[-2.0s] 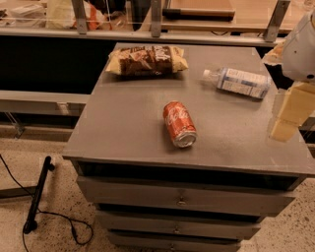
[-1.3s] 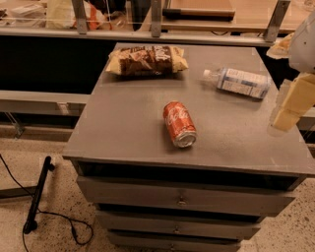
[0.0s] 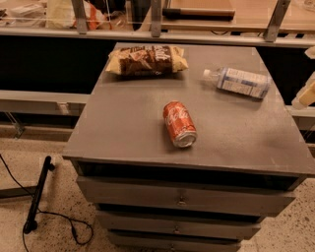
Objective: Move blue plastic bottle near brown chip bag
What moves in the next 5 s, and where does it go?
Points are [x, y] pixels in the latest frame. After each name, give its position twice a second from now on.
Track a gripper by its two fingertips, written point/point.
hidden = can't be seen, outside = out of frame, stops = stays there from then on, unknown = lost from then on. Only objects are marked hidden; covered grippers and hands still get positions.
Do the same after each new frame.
robot gripper: [296, 105]/[306, 52] [291, 104]/[305, 53] [279, 98]/[305, 52] [268, 92]/[296, 55] [260, 90]/[285, 56] [253, 89]/[275, 57] [247, 90]/[265, 59] [238, 89]/[256, 57] [234, 90]/[249, 57] [229, 94]/[241, 62] [225, 94]/[234, 67]

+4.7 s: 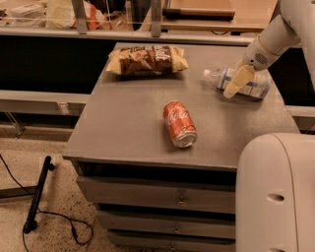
clear plastic bottle with blue label: [239, 82] [238, 81] [237, 80] [236, 72] [237, 47] [238, 39] [239, 32] [235, 32] [222, 46] [215, 41] [207, 41]
robot gripper: [227, 95]/[237, 65] [224, 94]/[233, 68] [223, 93]/[231, 69] [222, 84]/[230, 61] [220, 58]/[228, 37] [219, 47]/[227, 31] [219, 36]/[226, 24] [213, 33]/[220, 25] [201, 46]/[209, 37] [195, 43]/[203, 34] [188, 42]/[196, 34]

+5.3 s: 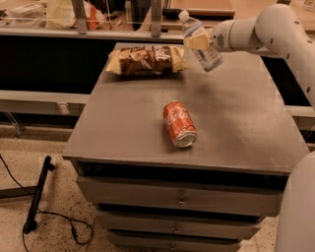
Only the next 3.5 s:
clear plastic bottle with blue label: [201, 42] [197, 44] [194, 45] [194, 48] [192, 51] [198, 54] [217, 58] [239, 52]
robot gripper: [183, 43]/[191, 35] [179, 46]/[187, 37] [177, 47]/[185, 38] [175, 50]/[184, 41] [174, 53]/[183, 43] [174, 55]/[185, 44] [173, 58]/[190, 42] [188, 55]/[204, 37]

